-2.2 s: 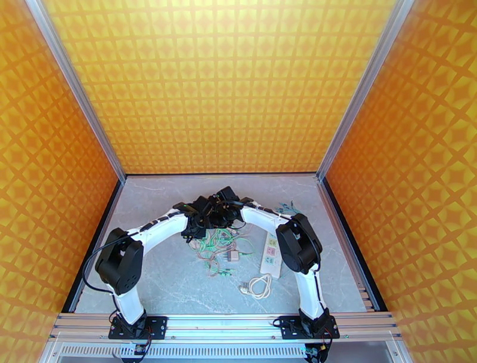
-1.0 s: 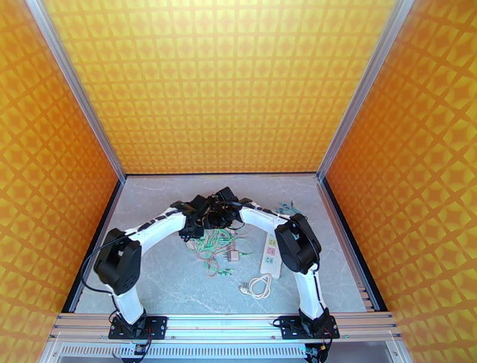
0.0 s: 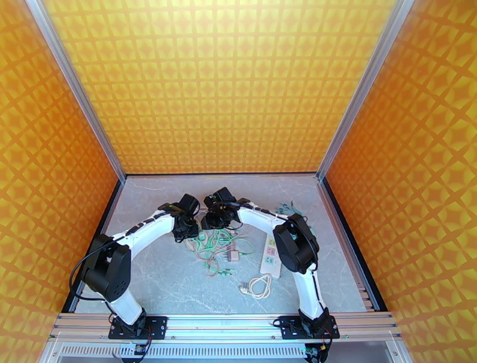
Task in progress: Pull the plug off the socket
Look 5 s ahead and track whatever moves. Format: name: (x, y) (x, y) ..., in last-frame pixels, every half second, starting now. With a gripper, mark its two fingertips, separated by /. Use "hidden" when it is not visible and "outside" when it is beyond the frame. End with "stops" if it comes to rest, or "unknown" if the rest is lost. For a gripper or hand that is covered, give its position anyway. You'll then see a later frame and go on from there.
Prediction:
left gripper: (192, 234)/(198, 229) (192, 232)/(198, 226) (188, 235)/(193, 228) (184, 239)/(189, 232) (183, 240)/(188, 233) (182, 237)/(187, 230) (180, 233)/(185, 226) (177, 229)/(183, 223) (177, 223)/(181, 218) (176, 223)/(186, 217) (178, 234)/(189, 226)
right gripper: (202, 229)/(206, 232) (201, 229)/(206, 232) (200, 229)/(205, 232) (198, 229)/(203, 232) (198, 229)/(203, 232) (200, 229)/(204, 233) (203, 229)/(208, 233) (207, 229)/(211, 234) (195, 234)/(200, 239) (193, 237)/(200, 242) (195, 238)/(201, 242)

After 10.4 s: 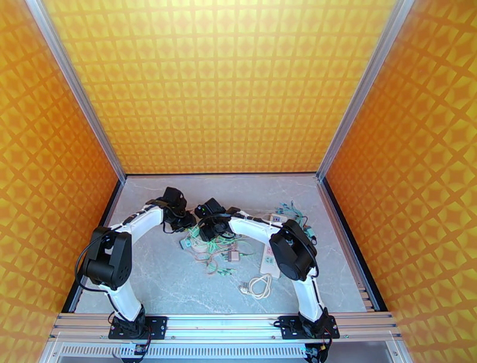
left gripper: (185, 232)/(195, 225) (184, 232)/(195, 225) (184, 231)/(195, 225) (184, 231)/(195, 225) (184, 231)/(194, 225) (180, 234)/(190, 227) (177, 236)/(189, 228) (177, 238)/(188, 229) (177, 239)/(187, 230) (178, 239)/(188, 231) (181, 238)/(191, 230)
right gripper: (200, 236)/(206, 241) (198, 238)/(205, 243) (198, 238)/(204, 244) (198, 238)/(204, 243) (196, 240)/(203, 245) (195, 241)/(201, 246) (195, 241)/(201, 246) (194, 242)/(201, 247) (192, 243)/(200, 249) (193, 242)/(201, 248) (198, 238)/(205, 244)

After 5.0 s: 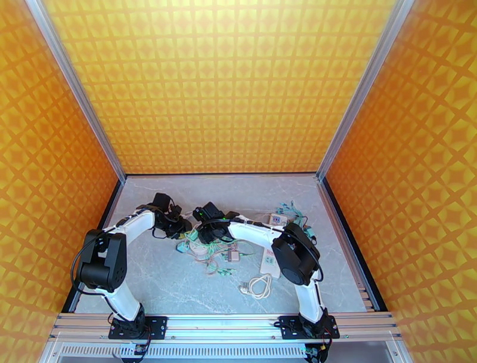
left gripper: (181, 238)/(191, 230) (181, 238)/(190, 231) (185, 237)/(195, 229) (186, 236)/(195, 229) (186, 236)/(196, 229) (186, 236)/(196, 228) (188, 234)/(197, 227) (189, 233)/(199, 226) (189, 232)/(198, 226) (189, 231)/(198, 225) (183, 232)/(193, 226)

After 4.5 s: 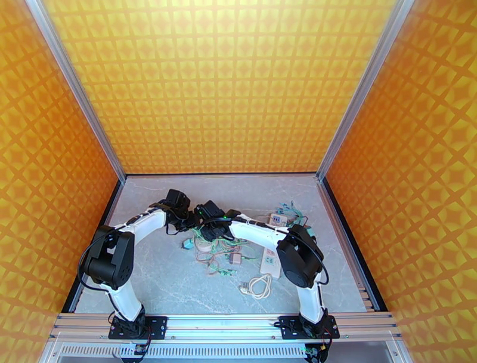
left gripper: (189, 231)/(198, 225) (183, 232)/(193, 226) (181, 233)/(192, 227) (179, 234)/(195, 225) (180, 231)/(196, 223) (185, 224)/(195, 221) (190, 228)/(200, 226) (186, 228)/(196, 226) (186, 229)/(195, 226) (187, 229)/(196, 227) (183, 228)/(192, 225)
right gripper: (201, 236)/(208, 241) (196, 235)/(203, 241) (200, 226)/(207, 233) (203, 219)/(212, 226) (205, 223)/(212, 230) (210, 231)/(214, 238) (210, 232)/(214, 239) (206, 232)/(210, 239) (205, 232)/(209, 239) (205, 232)/(209, 239) (203, 237)/(207, 244)

